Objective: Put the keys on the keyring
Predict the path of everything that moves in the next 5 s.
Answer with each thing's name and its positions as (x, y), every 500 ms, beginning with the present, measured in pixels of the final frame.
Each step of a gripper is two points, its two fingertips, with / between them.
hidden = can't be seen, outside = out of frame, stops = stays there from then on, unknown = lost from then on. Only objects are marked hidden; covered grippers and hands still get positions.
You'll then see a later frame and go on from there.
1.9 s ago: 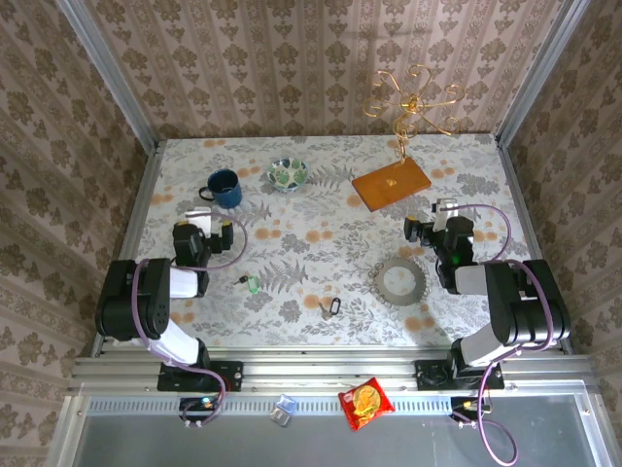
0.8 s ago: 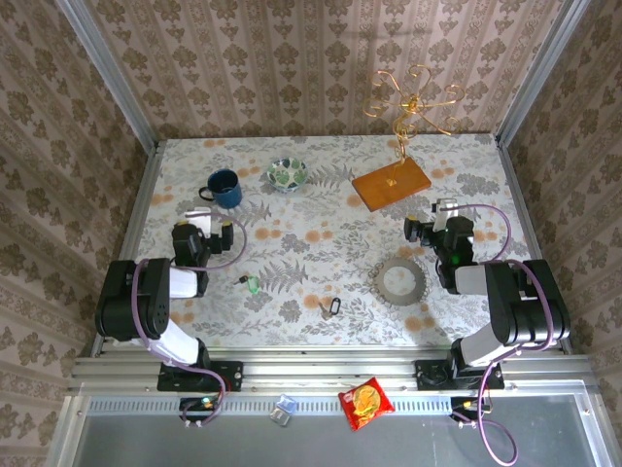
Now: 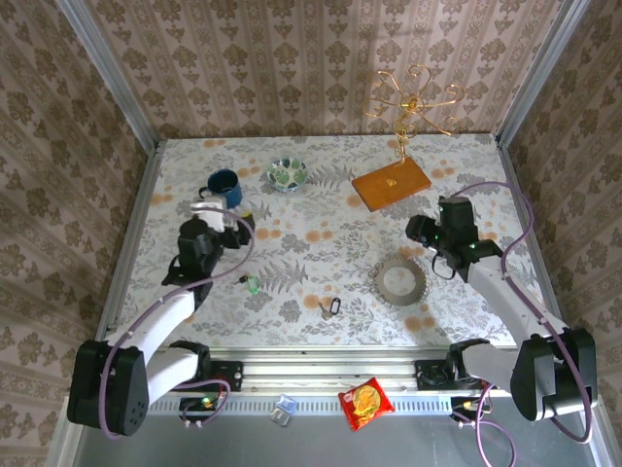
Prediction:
metal keyring disc: (400, 281) (400, 281) (400, 281) (400, 281) (400, 281) (399, 278) (381, 248) (350, 224) (331, 225) (320, 234) (313, 243)
robot's left gripper: (215, 211)/(246, 212) (287, 238)/(315, 246) (295, 237)/(323, 242) (294, 236)/(321, 240) (294, 236)/(321, 240) (293, 235)/(320, 239) (266, 213)/(295, 219) (235, 184)/(259, 188) (266, 181)/(278, 191) (290, 201)/(295, 214) (301, 217)/(303, 228)
robot's right gripper: (414, 224)/(432, 231) (403, 277)/(415, 282) (383, 303)/(394, 302) (385, 303)/(392, 301) (390, 302)/(395, 300) (392, 298)/(392, 298) (385, 247)/(385, 247) (351, 199)/(352, 199) (323, 199)/(323, 199) (314, 219)/(314, 219) (313, 228)/(313, 228)

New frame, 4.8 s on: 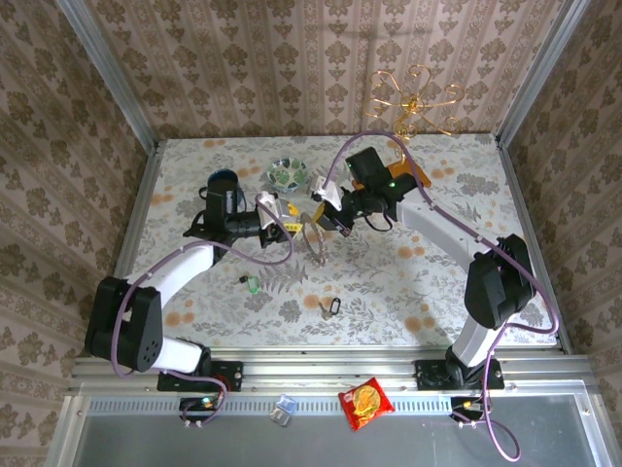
metal keyring disc: (314, 239) (312, 248) (311, 256) (308, 252) (309, 252) (305, 239) (271, 224) (297, 239) (294, 247) (292, 257) (305, 257)
robot's left gripper: (299, 213)/(302, 225) (303, 219)/(305, 232) (301, 232)/(303, 243) (302, 233)/(304, 241) (303, 234)/(303, 235) (306, 224)/(306, 225) (294, 215)/(294, 215) (298, 233)/(299, 233) (302, 242)/(302, 241) (302, 243)/(302, 242) (284, 233)/(290, 217)
robot's right gripper: (314, 222)/(314, 221) (311, 229)/(311, 229) (309, 236)/(309, 236) (305, 233)/(305, 232) (304, 233)/(304, 233) (319, 234)/(322, 224) (302, 256)/(305, 250) (302, 243)/(306, 235) (302, 249)/(306, 240) (302, 246)/(304, 241) (306, 240)/(306, 240)

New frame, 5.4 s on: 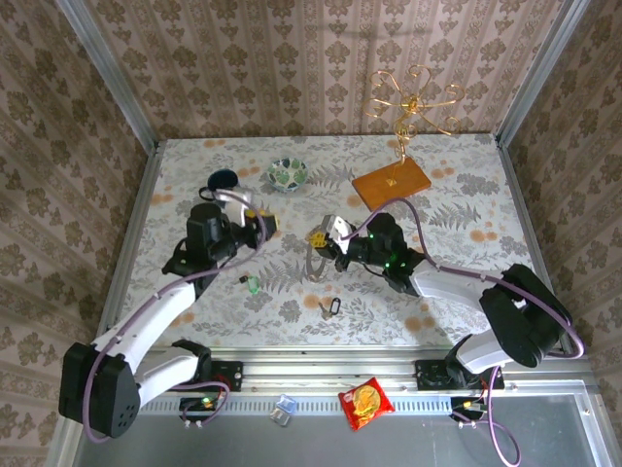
metal keyring disc: (317, 254) (304, 268) (304, 267) (306, 267) (313, 269) (310, 268) (308, 270) (311, 271) (316, 272) (306, 265) (296, 257)
robot's left gripper: (264, 212)/(276, 215) (297, 242)/(300, 255) (306, 248)/(307, 257) (308, 252)/(308, 252) (310, 253)/(310, 253) (310, 256)/(310, 256) (310, 257)/(310, 257) (309, 258)/(309, 259) (309, 259)/(309, 259) (302, 247)/(302, 247) (291, 243)/(291, 243)
robot's right gripper: (311, 241)/(311, 240) (309, 250)/(309, 250) (308, 251)/(308, 251) (309, 253)/(310, 250) (321, 257)/(323, 246) (317, 259)/(319, 252) (314, 258)/(315, 256) (313, 260)/(313, 259) (312, 261)/(313, 260) (335, 257)/(340, 251) (333, 308)/(340, 304)

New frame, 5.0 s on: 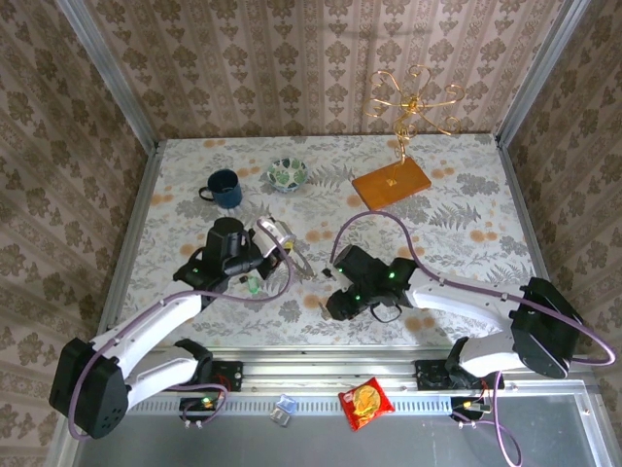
metal keyring disc: (296, 257) (282, 246) (284, 257) (286, 260) (286, 261) (287, 262) (292, 265) (306, 274) (321, 282) stops
key with black tag: (330, 308) (330, 308) (330, 308) (330, 308) (330, 309) (330, 310) (337, 303) (345, 291) (341, 287) (333, 281) (328, 278)
robot's left gripper: (291, 243)/(291, 243) (273, 234)/(273, 234) (276, 240)/(276, 240) (277, 241)/(277, 241) (278, 242)/(278, 242) (279, 242)/(279, 242) (281, 245)/(281, 245) (299, 251)/(299, 252) (316, 262)/(316, 262) (320, 270)/(320, 270) (321, 271)/(321, 271)
robot's right gripper: (333, 309)/(340, 304) (327, 301)/(329, 290) (330, 309)/(328, 297) (333, 318)/(330, 307) (332, 318)/(330, 311) (331, 316)/(331, 314) (332, 307)/(332, 307) (353, 278)/(353, 278) (345, 276)/(345, 276) (333, 275)/(333, 275) (328, 273)/(328, 272)

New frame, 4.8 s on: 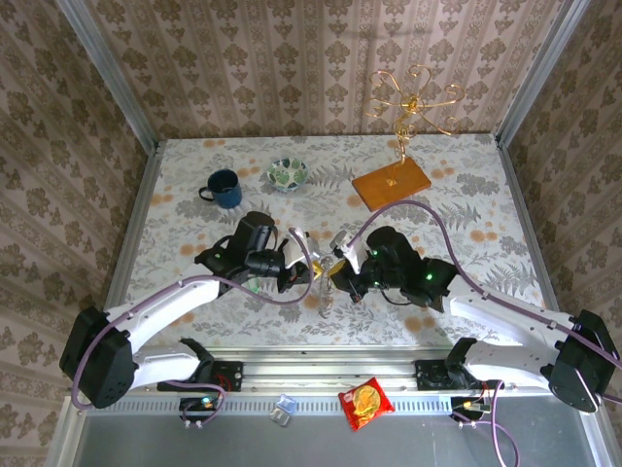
robot's right gripper: (329, 274)/(329, 274) (327, 270)/(327, 270) (327, 268)/(327, 268) (328, 266)/(328, 266) (327, 267)/(327, 267) (324, 265)/(325, 265) (325, 262)/(325, 261) (336, 267)/(336, 267) (333, 275)/(333, 274) (329, 273)/(330, 273) (325, 266)/(325, 265)

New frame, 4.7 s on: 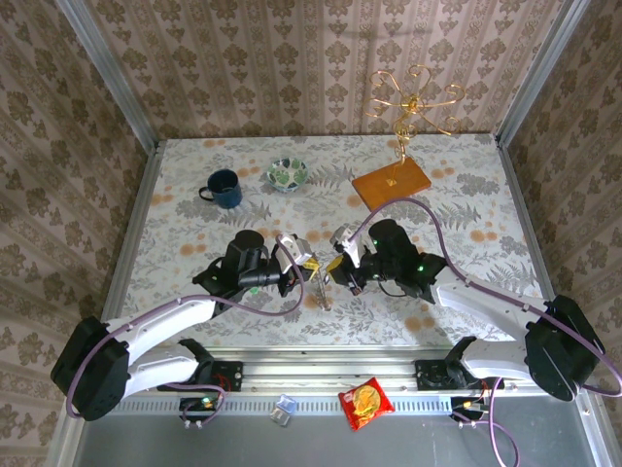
robot's left gripper: (318, 265)/(318, 266) (318, 265)/(318, 266) (318, 265)/(318, 265) (317, 264)/(317, 264) (318, 266)/(318, 266) (320, 270)/(320, 270) (321, 272)/(321, 272) (322, 271)/(322, 272) (319, 266)/(321, 276) stops
robot's right gripper: (327, 270)/(327, 270) (324, 264)/(324, 264) (325, 262)/(325, 261) (326, 262)/(329, 259) (330, 259)/(336, 248) (328, 267)/(331, 255) (327, 272)/(328, 260) (324, 275)/(325, 267) (325, 275)/(325, 275) stops

